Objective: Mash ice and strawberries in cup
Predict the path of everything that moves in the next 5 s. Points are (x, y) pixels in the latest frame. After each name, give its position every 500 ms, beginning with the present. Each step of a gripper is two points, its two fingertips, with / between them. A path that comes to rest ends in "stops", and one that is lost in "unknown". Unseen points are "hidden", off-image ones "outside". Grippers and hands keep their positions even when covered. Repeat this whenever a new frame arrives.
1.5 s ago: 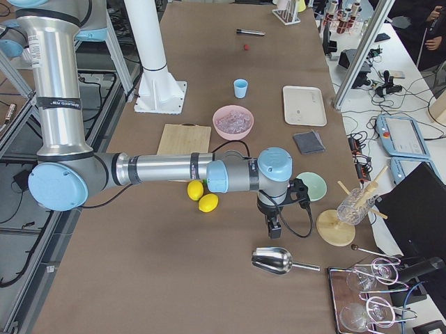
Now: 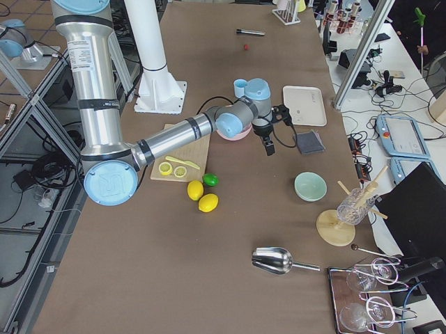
robot's right gripper: (263, 139)/(270, 155) (258, 111)/(261, 125) (245, 110)/(246, 122) (240, 116)/(240, 127) (240, 119)/(240, 126) stops

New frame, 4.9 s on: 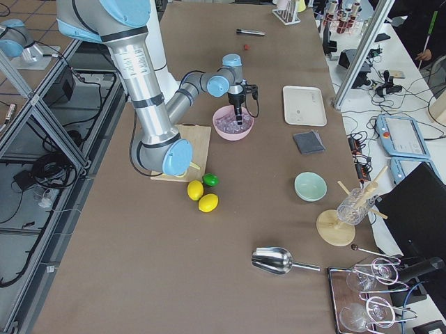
clear ice cube: (240, 125) (243, 111) (246, 97) (246, 90) (246, 85) (245, 79) hidden hidden hidden hidden hidden
robot's right gripper: (239, 122)/(240, 124) (244, 115)/(245, 118) (247, 96)/(247, 99) (244, 84)/(244, 86) (246, 79)/(246, 81) (247, 77)/(246, 80) (246, 78)/(245, 81) (245, 76)/(243, 85) (241, 93)/(241, 103) (236, 111)/(235, 119) (232, 118)/(230, 124)

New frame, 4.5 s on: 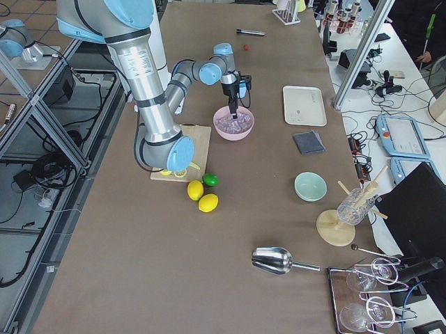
clear ice cube: (232, 124) (232, 124) (232, 124) (232, 124) (233, 123) (234, 121) (236, 119) (239, 109) (245, 94) (249, 80) (243, 82)
robot's right gripper: (236, 110)/(235, 119) (232, 118)/(230, 124) (234, 115)/(233, 121) (235, 118)/(234, 122) (233, 122)/(233, 126) (233, 123)/(233, 125) (235, 122)/(235, 124) (241, 103)/(241, 106) (247, 84)/(246, 86) (248, 78)/(247, 80) (245, 79)/(243, 82)

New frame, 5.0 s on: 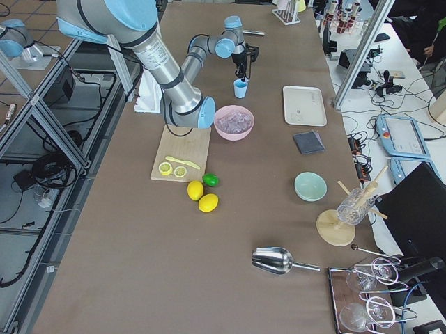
robot's right gripper: (245, 79)/(243, 82) (243, 80)/(241, 84) (240, 81)/(237, 91) (234, 95)/(231, 106) (232, 107)/(228, 118) (229, 111)/(224, 120) (238, 115)/(235, 123) (244, 120)/(243, 128) (242, 121)/(242, 128) (239, 122)/(239, 128) (239, 124)/(239, 129)

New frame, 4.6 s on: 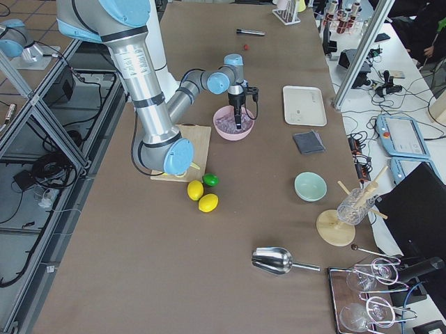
clear ice cube: (238, 129) (238, 129) (239, 126) (241, 116) (242, 106) (243, 98) (242, 91) (241, 84) hidden hidden hidden
robot's right gripper: (239, 122)/(239, 129) (239, 125)/(239, 130) (238, 127)/(238, 131) (238, 126)/(238, 129) (244, 111)/(243, 114) (244, 84)/(243, 87) (244, 74)/(243, 77) (243, 79)/(241, 82) (241, 80)/(239, 84) (242, 74)/(238, 84) (251, 93)/(250, 105)

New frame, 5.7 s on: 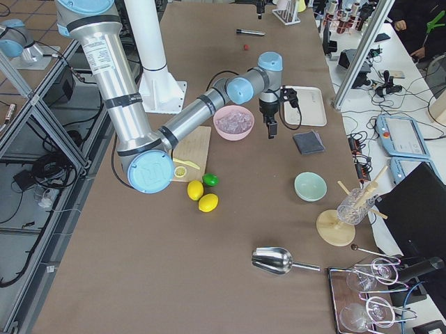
red strawberry: (246, 47) (246, 47) (246, 47) (246, 47) (246, 47) (246, 47) (246, 47) (246, 47) (247, 49) (250, 52) (253, 56)
robot's left gripper: (261, 16)/(258, 21) (251, 20)/(248, 26) (250, 25)/(248, 31) (249, 30)/(248, 37) (248, 36)/(246, 43) (248, 42)/(247, 48) (248, 45)/(246, 51) (246, 48)/(245, 52) (245, 48)/(244, 50) (252, 47)/(252, 49) (255, 53)/(255, 55)
robot's right gripper: (266, 124)/(271, 138) (274, 128)/(284, 144) (272, 165)/(285, 184) (256, 198)/(269, 219) (246, 204)/(259, 226) (241, 207)/(255, 228) (241, 206)/(255, 228) (241, 205)/(255, 226) stops

